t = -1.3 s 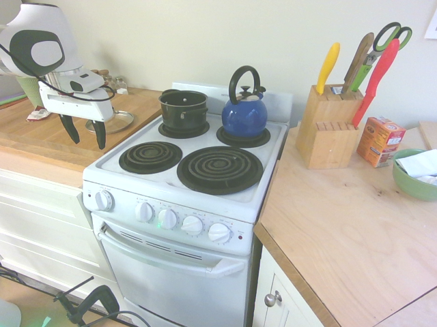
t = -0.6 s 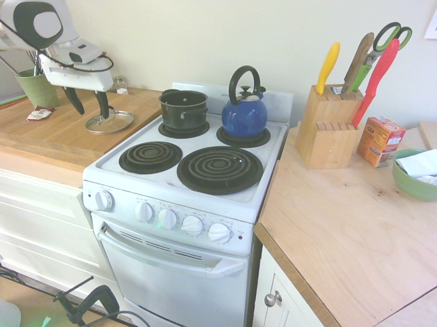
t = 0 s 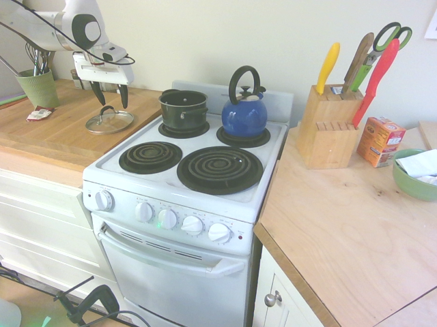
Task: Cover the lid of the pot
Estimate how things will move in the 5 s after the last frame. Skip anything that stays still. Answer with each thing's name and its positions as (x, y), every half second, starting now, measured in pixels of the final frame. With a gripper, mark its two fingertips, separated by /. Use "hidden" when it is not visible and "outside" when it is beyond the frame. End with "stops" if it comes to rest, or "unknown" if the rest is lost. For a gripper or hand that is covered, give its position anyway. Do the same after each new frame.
glass pot lid: (109, 121) (109, 121) (109, 121) (109, 121) (112, 122) (117, 114) (134, 90) (151, 91) (169, 92) (183, 94) (182, 95)
gripper: (125, 106)/(106, 103) (126, 112)/(107, 109) (124, 115)/(106, 111) (119, 115)/(107, 113) (115, 114)/(111, 113) (117, 105)/(117, 105) (136, 81)/(136, 81) (167, 77)/(167, 77) (185, 84)/(185, 84) (185, 87)/(185, 87) (185, 90)/(185, 90)

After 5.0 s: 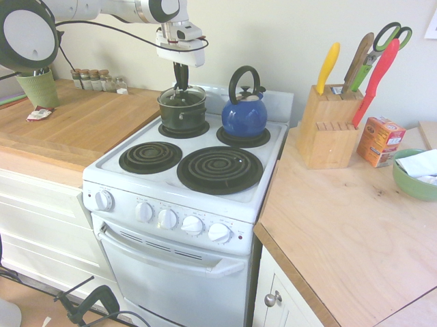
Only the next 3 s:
gripper: (185, 90)/(185, 90) (183, 89)/(183, 89) (180, 80)/(180, 80) (181, 83)/(181, 83) (179, 90)/(179, 90) stops

